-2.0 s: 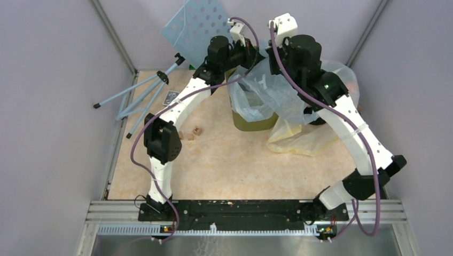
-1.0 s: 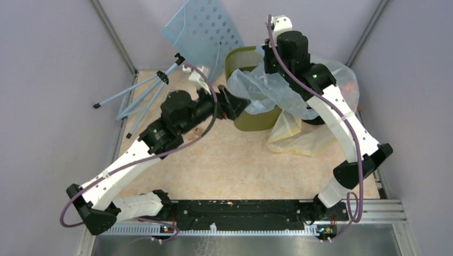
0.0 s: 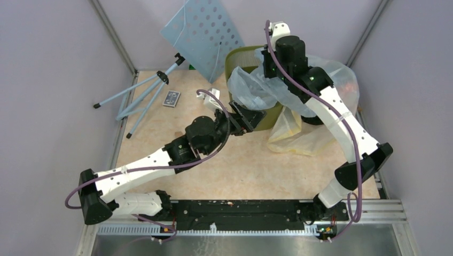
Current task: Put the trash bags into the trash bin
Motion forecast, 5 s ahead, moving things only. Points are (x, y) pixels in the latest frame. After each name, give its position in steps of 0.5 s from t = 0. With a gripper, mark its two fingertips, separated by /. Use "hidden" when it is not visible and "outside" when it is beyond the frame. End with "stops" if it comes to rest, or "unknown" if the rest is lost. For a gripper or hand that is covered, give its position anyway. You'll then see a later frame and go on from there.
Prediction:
translucent blue trash bag: (276, 85) (276, 85) (267, 81) (264, 81) (261, 82) (259, 84) (261, 82) (262, 80) (258, 82) stops
robot's left gripper: (252, 115)/(264, 111) (253, 103)/(261, 101) (242, 97)/(242, 97) (240, 104)/(240, 104) (237, 102)/(237, 102) (232, 104)/(232, 104) (234, 106)/(234, 106) (230, 105)/(230, 105) (219, 109)/(219, 109) (218, 113)/(218, 113) (216, 96)/(216, 96)
robot's right gripper: (264, 63)/(264, 63) (264, 63)/(264, 63) (265, 59)/(265, 59) (255, 70)/(261, 68) (269, 48)/(288, 39) (282, 61)/(306, 48) (310, 64)/(334, 53) (307, 59)/(314, 56) (309, 58)/(312, 59) (306, 82)/(309, 83) (299, 77)/(304, 78)

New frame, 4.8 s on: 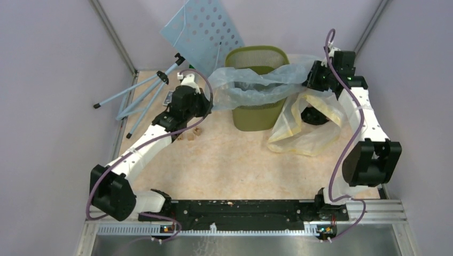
translucent blue trash bag: (258, 86) (258, 86) (240, 102) (233, 111) (230, 116) (232, 117) (233, 116) (234, 114) (234, 109) (234, 106) (234, 105)
olive green trash bin: (257, 88) (257, 87) (244, 103) (240, 112) (239, 116) stops
robot's left gripper: (212, 105)/(212, 105) (227, 87)/(229, 87) (212, 94)/(213, 94) (199, 102)/(200, 102) (201, 110)/(201, 110) (199, 110)/(200, 110) (199, 111)/(199, 111) (199, 113)/(199, 113) (196, 107)/(196, 107) (196, 104)/(196, 104) (203, 111)/(203, 111)
robot's right gripper: (302, 83)/(306, 84) (284, 73)/(289, 74) (268, 103)/(273, 102) (258, 130)/(266, 128) (270, 122)/(286, 116) (269, 111)/(279, 102) (218, 119)/(227, 109) (228, 111)/(228, 111) (248, 72)/(248, 72) (246, 67)/(246, 67) (245, 74)/(245, 74)

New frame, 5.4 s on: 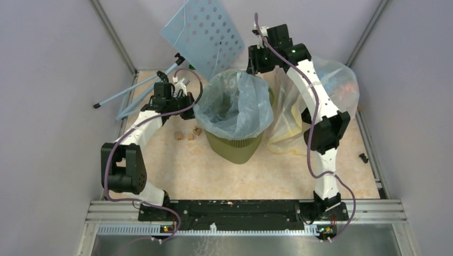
robot's left gripper: (206, 114)/(206, 114) (206, 112)/(206, 112) (206, 115)/(206, 115) (206, 116)/(206, 116) (206, 118)/(206, 118) (206, 120)/(206, 120) (207, 121)/(207, 121) (201, 119)/(204, 118) (192, 126)/(197, 123) (189, 125)/(192, 122) (194, 117)/(196, 114)
robot's right gripper: (247, 72)/(254, 71) (266, 72)/(278, 68) (263, 96)/(265, 96) (276, 93)/(276, 93) (282, 106)/(282, 106) (274, 123)/(274, 123) (269, 126)/(270, 126) (276, 123)/(283, 123) (286, 105)/(294, 104) (251, 97)/(251, 97) (236, 117)/(236, 117)

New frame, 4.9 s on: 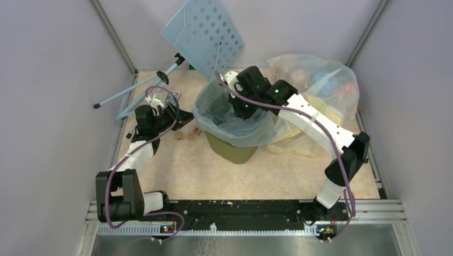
robot's left gripper: (193, 117)/(195, 114) (203, 116)/(203, 116) (207, 122)/(207, 122) (207, 122)/(207, 122) (207, 114)/(207, 114) (207, 116)/(207, 116) (211, 119)/(211, 119) (210, 120)/(210, 120) (205, 122)/(207, 120) (183, 112)/(187, 110) (215, 88)/(215, 88)
robot's right gripper: (236, 116)/(236, 116) (237, 126)/(237, 126) (237, 134)/(237, 134) (239, 142)/(239, 142) (241, 146)/(241, 146) (242, 148)/(242, 148) (241, 147)/(242, 147) (240, 140)/(240, 140) (236, 121)/(237, 120) (242, 111)/(242, 111) (249, 106)/(249, 106)

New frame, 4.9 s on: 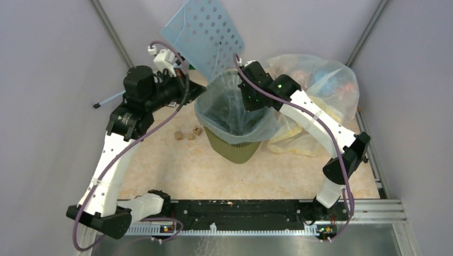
translucent blue trash bag: (237, 107) (238, 107) (241, 106) (240, 107) (238, 107) (238, 107) (238, 107) (233, 102) (231, 96) (229, 89) (228, 88)
olive green trash bin: (237, 116) (238, 116) (239, 115) (239, 115) (237, 116) (237, 116) (237, 115) (233, 111) (230, 105) (228, 99) (228, 98)
robot's left gripper: (204, 87)/(204, 87) (231, 104)/(231, 104) (210, 103)/(210, 103) (210, 103)/(210, 103) (222, 100)/(222, 100) (239, 106)/(239, 106) (240, 121)/(240, 121) (243, 124)/(243, 124) (227, 91)/(229, 91) (202, 86)/(206, 86) (176, 119)/(192, 119)
robot's right gripper: (248, 106)/(248, 106) (250, 105)/(250, 105) (270, 99)/(270, 99) (268, 100)/(268, 100) (257, 100)/(257, 100) (235, 97)/(235, 97) (231, 93)/(231, 93) (230, 83)/(230, 83) (229, 71)/(229, 71) (229, 78)/(229, 78) (267, 99)/(286, 92)

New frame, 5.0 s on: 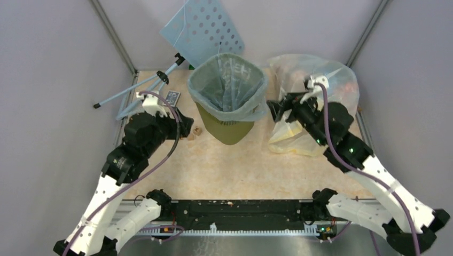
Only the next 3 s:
robot's left gripper: (176, 120)/(192, 119) (181, 140)/(198, 139) (171, 136)/(190, 135) (164, 138)/(183, 137) (166, 127)/(185, 128) (168, 124)/(186, 126) (168, 122)/(186, 124)
robot's right gripper: (268, 99)/(287, 93) (282, 137)/(300, 133) (309, 129)/(327, 133) (307, 128)/(326, 131) (304, 120)/(323, 122) stops

